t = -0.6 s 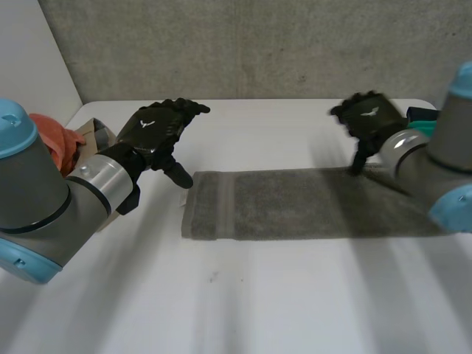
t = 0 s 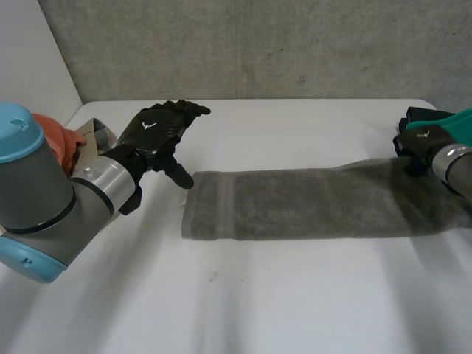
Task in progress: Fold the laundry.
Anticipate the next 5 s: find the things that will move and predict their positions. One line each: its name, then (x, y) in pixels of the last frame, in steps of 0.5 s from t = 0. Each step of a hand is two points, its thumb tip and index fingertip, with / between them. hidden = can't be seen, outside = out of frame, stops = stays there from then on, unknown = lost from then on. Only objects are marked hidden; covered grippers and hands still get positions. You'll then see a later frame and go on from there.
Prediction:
gray towel: (332, 201) (298, 141) (264, 82) (245, 72) (250, 138) (254, 191) (252, 189) (249, 188) (249, 189) (258, 184) (273, 117)
left robot hand: (190, 184)/(209, 111) (179, 141)/(192, 86) (168, 99)/(174, 61) (158, 102)/(162, 75) (150, 172)/(158, 148) (146, 227)/(156, 204) (152, 222)/(160, 197) (140, 209)/(147, 189) (140, 212)/(147, 192) (123, 146)/(127, 123) (131, 144)/(136, 125)
right robot hand: (410, 171)/(398, 150) (399, 135)/(388, 112) (389, 98)/(377, 74) (378, 103)/(367, 78) (369, 170)/(358, 144) (362, 221)/(351, 197) (361, 210)/(349, 196) (356, 210)/(347, 198) (357, 210)/(348, 198) (410, 139)/(398, 128) (410, 144)/(400, 136)

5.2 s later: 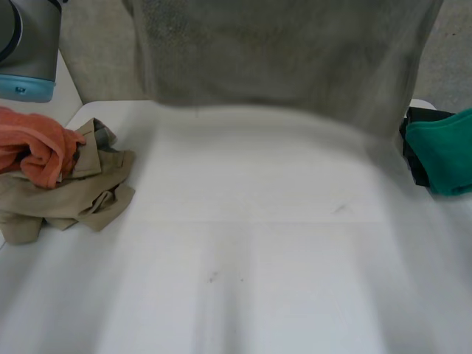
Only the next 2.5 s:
gray towel: (288, 26) (257, 164) (261, 173) (259, 173) (264, 188) (268, 203)
left robot hand: outside (150, 187)/(156, 168) (139, 193)/(141, 178) (133, 198)/(135, 184) (137, 188)/(143, 171) (140, 179)/(150, 159)
right robot hand: outside (375, 201)/(366, 190) (385, 220)/(376, 192) (368, 212)/(365, 201) (386, 197)/(378, 183) (404, 182)/(392, 165)

